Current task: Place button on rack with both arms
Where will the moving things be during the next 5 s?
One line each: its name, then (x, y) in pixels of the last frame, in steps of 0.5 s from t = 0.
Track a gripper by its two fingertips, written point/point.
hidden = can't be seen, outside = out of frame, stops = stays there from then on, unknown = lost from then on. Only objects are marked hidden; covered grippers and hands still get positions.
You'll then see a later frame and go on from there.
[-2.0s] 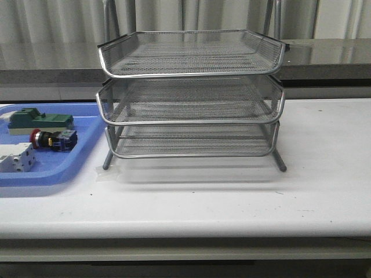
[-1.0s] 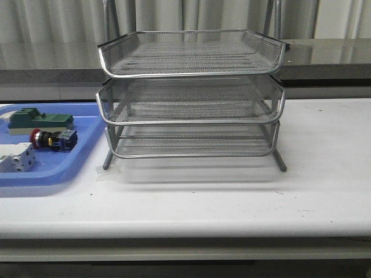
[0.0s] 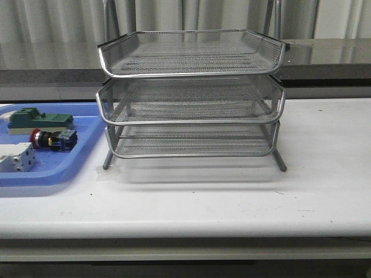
middle silver mesh tray: (191, 100) (191, 100) (191, 100) (191, 100) (191, 100) (190, 100) (190, 108) (190, 119) (191, 130) stops
robot's right gripper: outside (348, 67)/(370, 83) (282, 90)/(302, 108) (258, 111)/(277, 127) (247, 110)/(265, 125) (244, 118)/(257, 130) (253, 128)/(267, 141) (291, 158)/(302, 167) (291, 160)/(320, 181) (299, 125)/(341, 150) outside

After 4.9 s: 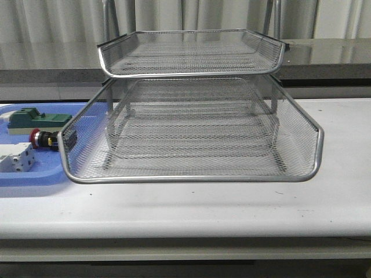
robot's left gripper: outside outside outside outside outside outside outside outside outside outside/(21, 69) (17, 50)/(37, 69)

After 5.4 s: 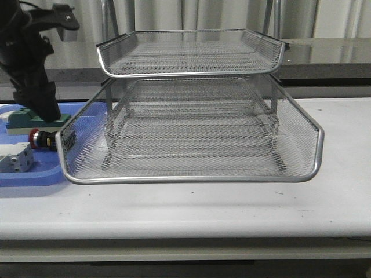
red-capped push button: (53, 140) (53, 140) (53, 140) (53, 140) (53, 140) (41, 111) (26, 45) (43, 11) (97, 35) (137, 75) (177, 115)
robot's left gripper: (47, 92)/(56, 115) (61, 117)/(67, 139) (62, 129)/(67, 151) (62, 135)/(66, 154) (62, 142)/(64, 151) (50, 113)/(51, 121) (26, 51)/(28, 58) outside/(37, 6) (150, 46)/(150, 56) (202, 113)/(204, 127) (202, 113)/(206, 137)

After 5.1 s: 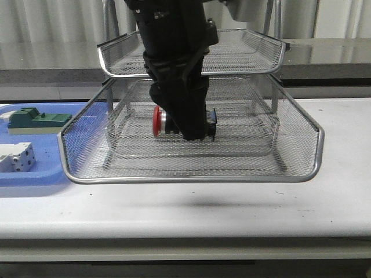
robot's left gripper: (203, 112)/(207, 137) (185, 68)/(195, 86) outside outside outside outside outside outside stops
robot's right gripper: outside outside outside outside outside outside outside outside outside (370, 177)/(370, 177) (252, 246)/(252, 246)

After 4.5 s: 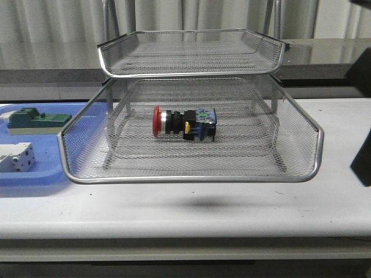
middle silver mesh tray: (191, 130) (191, 130) (191, 130) (191, 110) (191, 98) stops
red-capped push button: (185, 123) (185, 123) (185, 123) (187, 104) (187, 92) stops
robot's right gripper: (370, 177)/(370, 177) (252, 246)/(252, 246) (210, 227)/(210, 227) (198, 180)/(198, 180) (215, 134)/(215, 134) (232, 96)/(232, 96) outside outside outside outside outside

